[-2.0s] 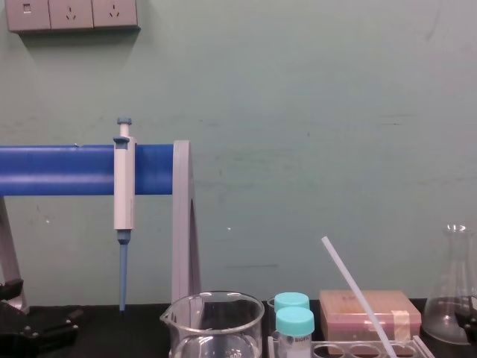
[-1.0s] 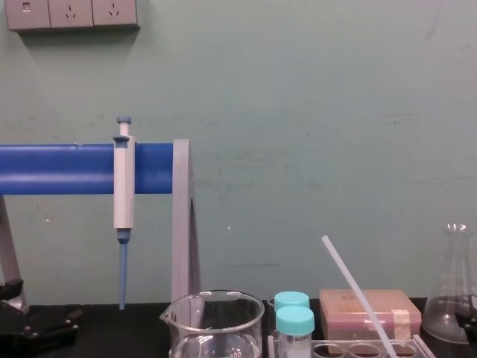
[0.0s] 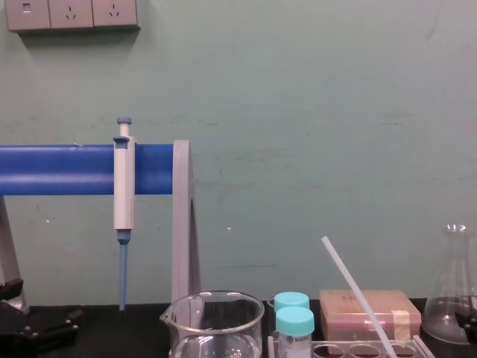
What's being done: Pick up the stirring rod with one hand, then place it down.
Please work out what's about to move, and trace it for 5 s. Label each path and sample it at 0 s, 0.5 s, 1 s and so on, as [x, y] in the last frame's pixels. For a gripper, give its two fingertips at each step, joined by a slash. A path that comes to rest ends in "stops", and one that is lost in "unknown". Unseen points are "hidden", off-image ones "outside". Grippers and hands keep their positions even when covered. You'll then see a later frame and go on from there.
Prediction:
right black gripper: [458, 318]/[476, 301] [458, 313]/[476, 296] [432, 290]/[464, 260] [389, 260]/[438, 215] [347, 256]/[390, 215] [322, 265]/[361, 231] [319, 273]/[355, 245] [323, 274]/[355, 250] [326, 276]/[355, 255] [332, 273]/[353, 258] [338, 270]/[351, 260]

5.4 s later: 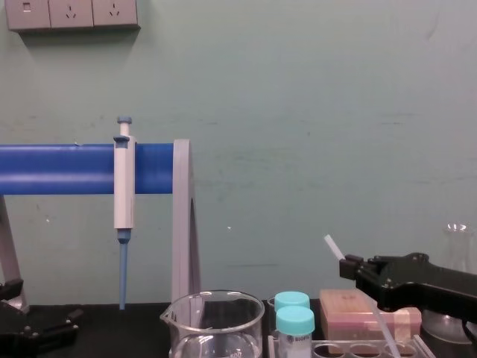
white translucent stirring rod: [375, 318] [376, 274] [385, 210] [415, 220] [428, 227] [431, 233] [433, 239] stops
right black gripper: [343, 268]/[349, 263] [349, 220]/[356, 214] [361, 154]/[371, 147] [393, 165]/[404, 157] [407, 172]/[418, 163] [409, 177]/[420, 169] [410, 182]/[421, 174] stops

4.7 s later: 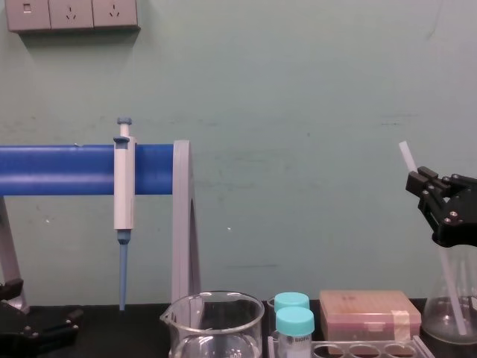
white translucent stirring rod: [433, 239] [433, 239] [433, 239] [433, 239] [425, 240] [397, 242] [372, 249] [368, 263] [372, 277] [376, 291] [376, 302]
right black gripper: [410, 182]/[421, 174] [410, 182]/[421, 174] [410, 182]/[421, 174] [410, 182]/[421, 174] [401, 183]/[412, 176] [373, 187]/[382, 179] [347, 195]/[356, 187] [343, 209]/[352, 201] [348, 223]/[356, 216] [352, 238]/[360, 231] [351, 247]/[363, 238]

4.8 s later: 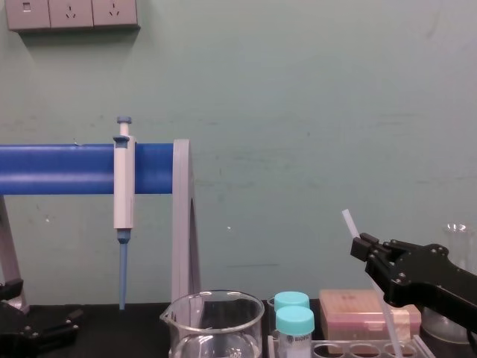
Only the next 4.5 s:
white translucent stirring rod: [379, 300] [373, 304] [370, 311] [371, 320] stops
right black gripper: [355, 247]/[362, 240] [346, 248]/[365, 236] [339, 251]/[369, 232] [337, 251]/[381, 225] [356, 226]/[405, 203] [395, 227]/[442, 204] [443, 269]/[476, 246] [442, 282]/[476, 259] stops

